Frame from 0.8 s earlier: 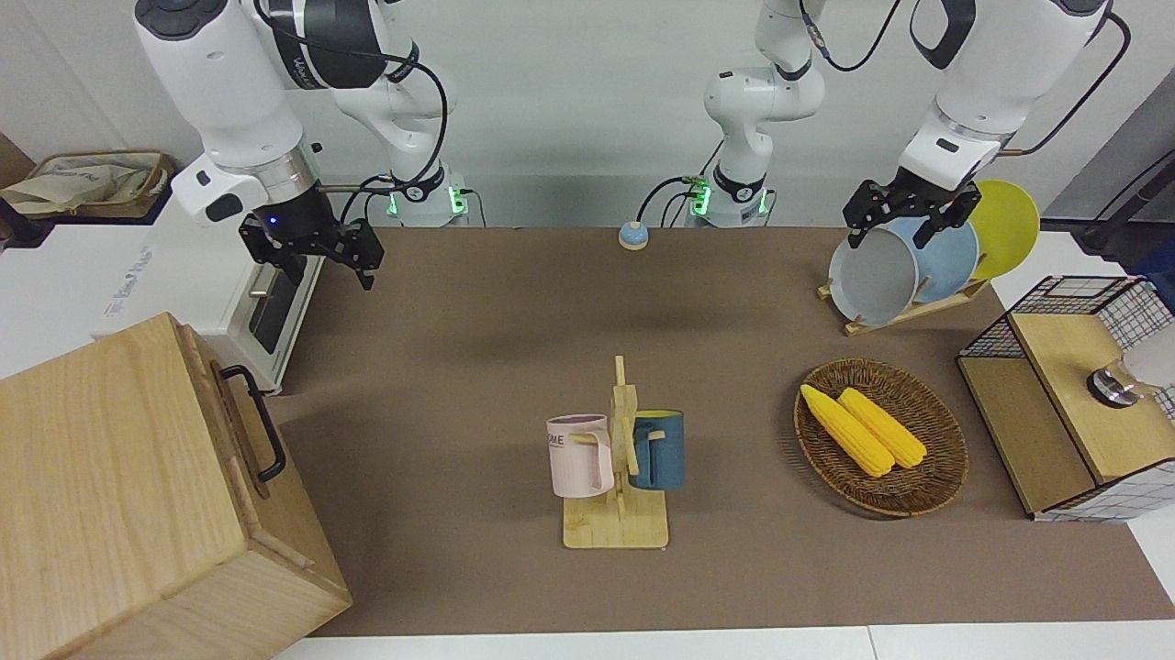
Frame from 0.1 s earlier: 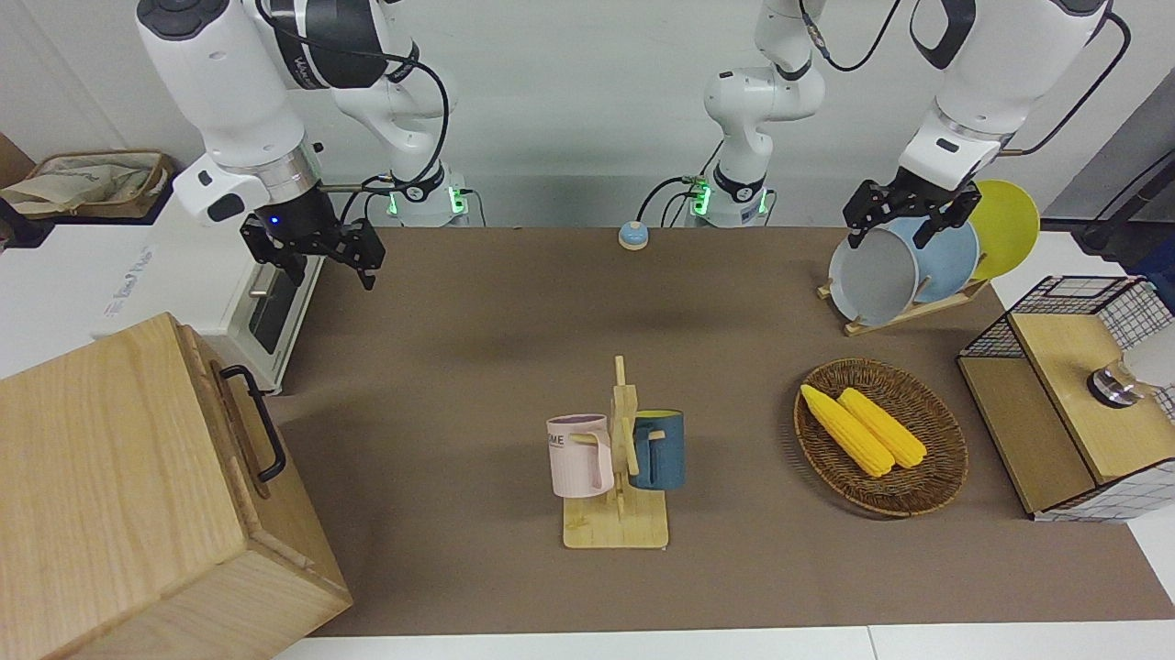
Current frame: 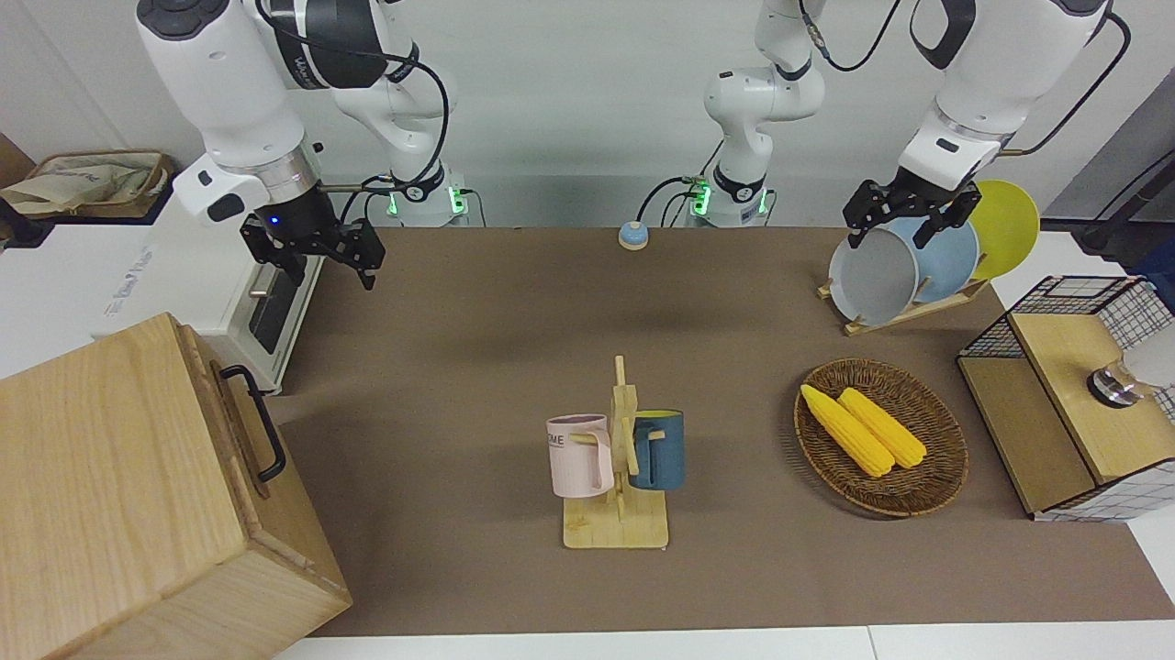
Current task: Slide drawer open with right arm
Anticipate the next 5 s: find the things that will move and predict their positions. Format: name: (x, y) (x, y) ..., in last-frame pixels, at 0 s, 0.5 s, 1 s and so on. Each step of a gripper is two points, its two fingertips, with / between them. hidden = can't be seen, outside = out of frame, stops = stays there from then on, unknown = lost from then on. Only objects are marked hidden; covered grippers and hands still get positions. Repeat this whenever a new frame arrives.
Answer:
robot's right gripper: (304, 282)/(369, 286) (304, 279)/(368, 283) (304, 278)/(372, 282) (287, 274)/(361, 284) (277, 291)/(347, 306) (297, 318)/(353, 334) (307, 373)/(348, 389) (297, 398)/(329, 419) (243, 415)/(281, 437) (232, 419)/(269, 441) (236, 432)/(248, 439)

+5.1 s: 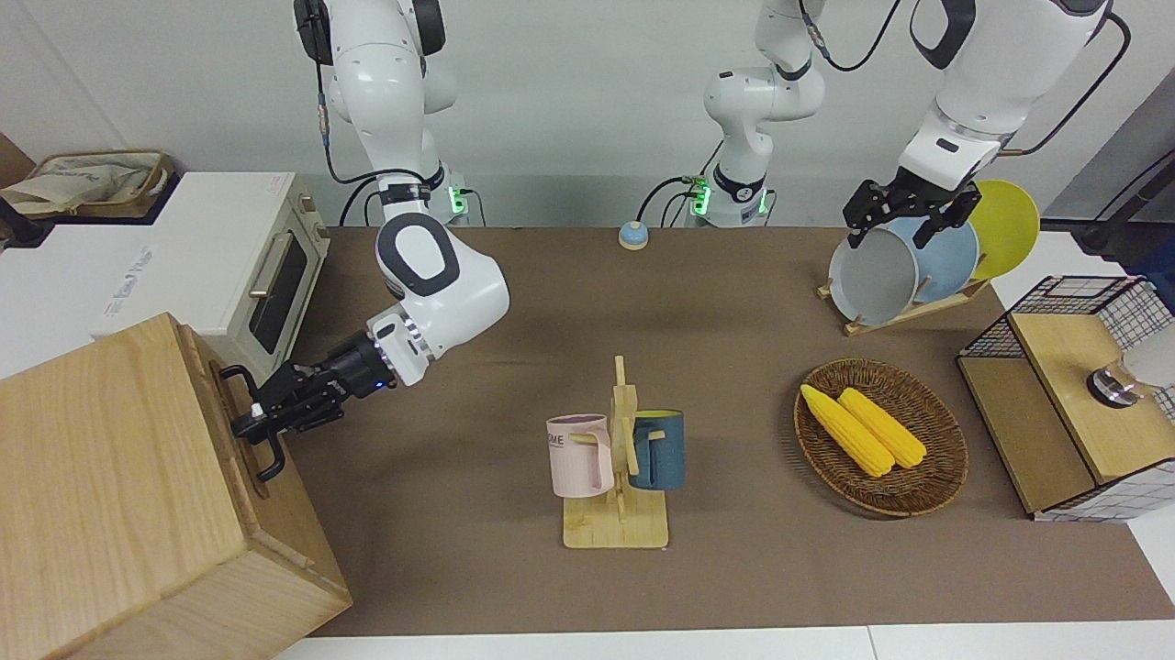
wooden drawer with black handle: (141, 493) (152, 488) (162, 483) (221, 455) (254, 440) (285, 425) (308, 414) (329, 403) stops
small green packet: hidden hidden (220, 431) (278, 404) (311, 388) (342, 374) (366, 362) (387, 352) stops
robot's right gripper: (236, 432)/(248, 439) (241, 430)/(252, 437) (279, 411)/(288, 419) (332, 385)/(339, 393) (380, 362)/(385, 370) (430, 334)/(433, 342) (437, 327)/(442, 340) (447, 307)/(463, 341) (471, 293)/(492, 327) (494, 272)/(537, 296) (448, 253)/(511, 264)

